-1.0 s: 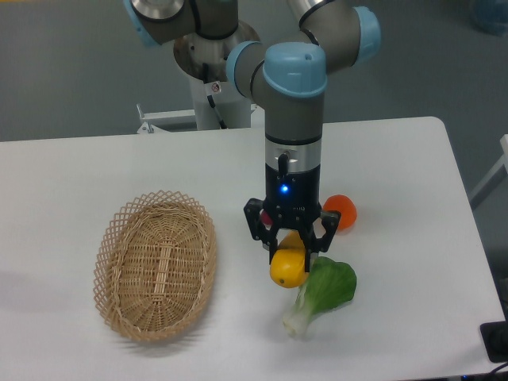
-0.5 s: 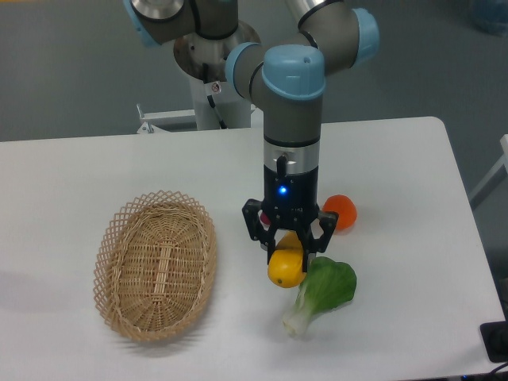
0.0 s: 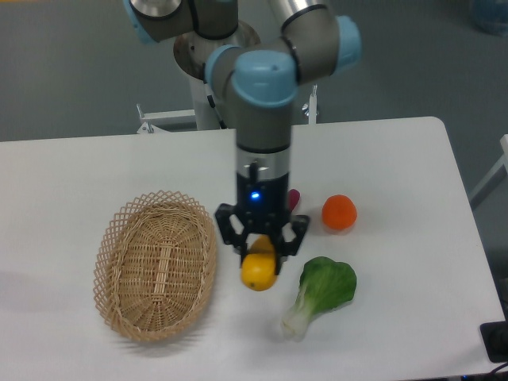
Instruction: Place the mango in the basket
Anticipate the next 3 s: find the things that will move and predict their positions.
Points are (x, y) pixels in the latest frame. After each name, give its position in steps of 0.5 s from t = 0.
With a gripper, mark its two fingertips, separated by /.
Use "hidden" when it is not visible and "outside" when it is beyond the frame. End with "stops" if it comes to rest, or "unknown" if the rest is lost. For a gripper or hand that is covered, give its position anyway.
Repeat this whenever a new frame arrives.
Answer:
yellow mango: (260, 262) (201, 263) (162, 263) (149, 261) (140, 267) stops
gripper: (275, 271)/(250, 267) (211, 264)/(188, 261) (168, 269)/(149, 265) (148, 274)/(130, 268) (147, 274)/(123, 266) (152, 275)/(114, 262) (216, 267)/(171, 262)

